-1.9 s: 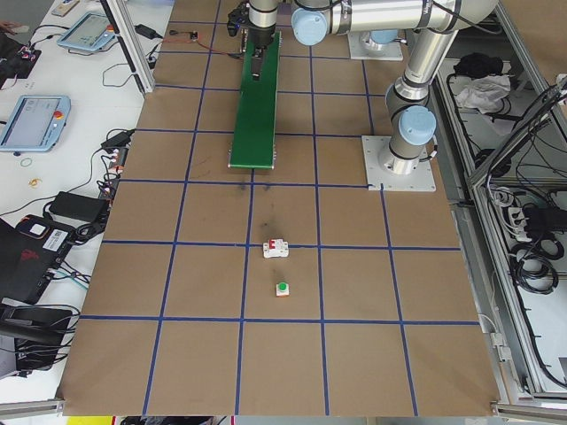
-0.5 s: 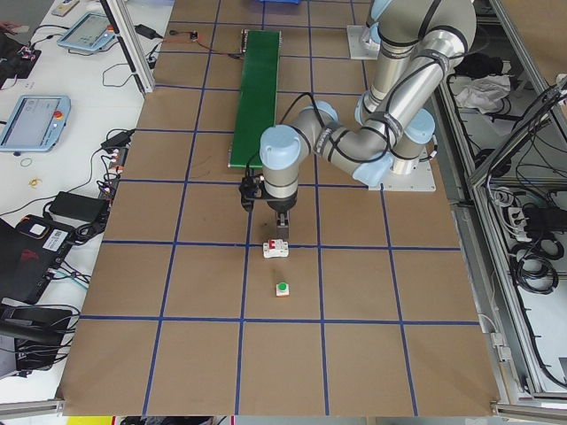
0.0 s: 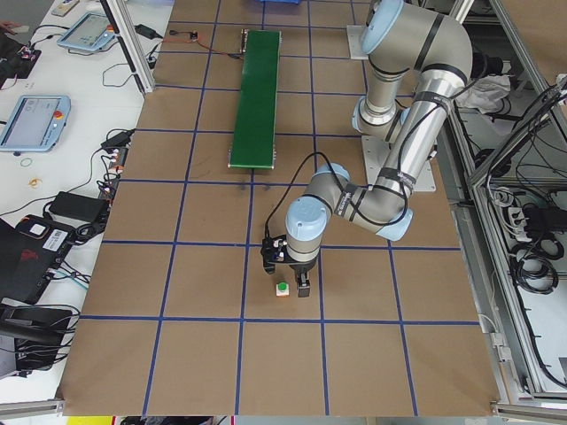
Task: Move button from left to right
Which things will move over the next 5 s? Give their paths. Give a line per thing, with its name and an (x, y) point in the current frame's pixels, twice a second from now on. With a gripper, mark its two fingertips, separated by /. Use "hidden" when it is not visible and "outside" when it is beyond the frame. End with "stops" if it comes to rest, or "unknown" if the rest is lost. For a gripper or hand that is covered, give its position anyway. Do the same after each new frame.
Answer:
green push button with white base: (282, 289) hidden hidden hidden hidden (281, 289) (267, 238) (253, 186) (249, 157) (249, 141) (250, 141)
robot's left gripper: (299, 289)/(296, 259) (289, 305)/(286, 275) (275, 304)/(271, 275) (272, 292)/(272, 291) (273, 292)/(273, 292) (276, 288)/(276, 288) (264, 231)/(264, 231) (236, 157)/(236, 157) (240, 138)/(240, 138) (242, 147)/(242, 147) (243, 154)/(243, 152)

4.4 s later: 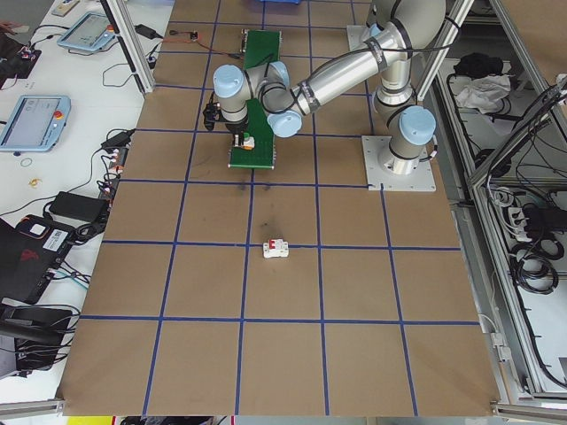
green push button with white base: (248, 142) (250, 141) (252, 140) (253, 138) (255, 126) (256, 114) (257, 104) hidden hidden hidden hidden
robot's left gripper: (241, 144)/(241, 144) (243, 151)/(243, 151) (244, 162)/(244, 141) (248, 135)/(247, 116) (260, 109)/(259, 89) (264, 102)/(264, 82) stops
robot's right gripper: outside outside outside outside outside (281, 0)/outside (269, 11)/outside (264, 24)/(269, 14) (263, 28)/(270, 20) (257, 35)/(266, 26) (254, 47)/(262, 39)

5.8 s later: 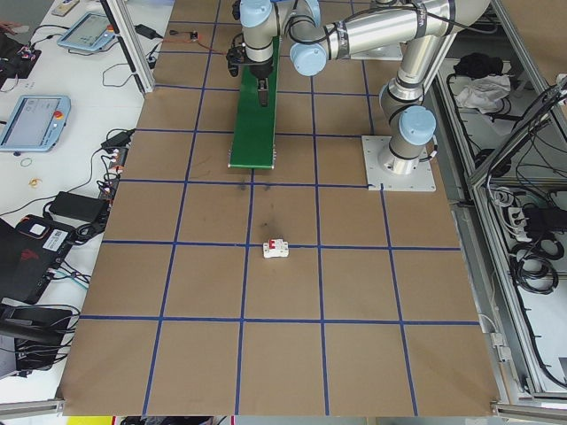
robot's right gripper: (264, 42)/(264, 42) (258, 18)/(258, 18) outside outside outside outside outside outside outside outside outside

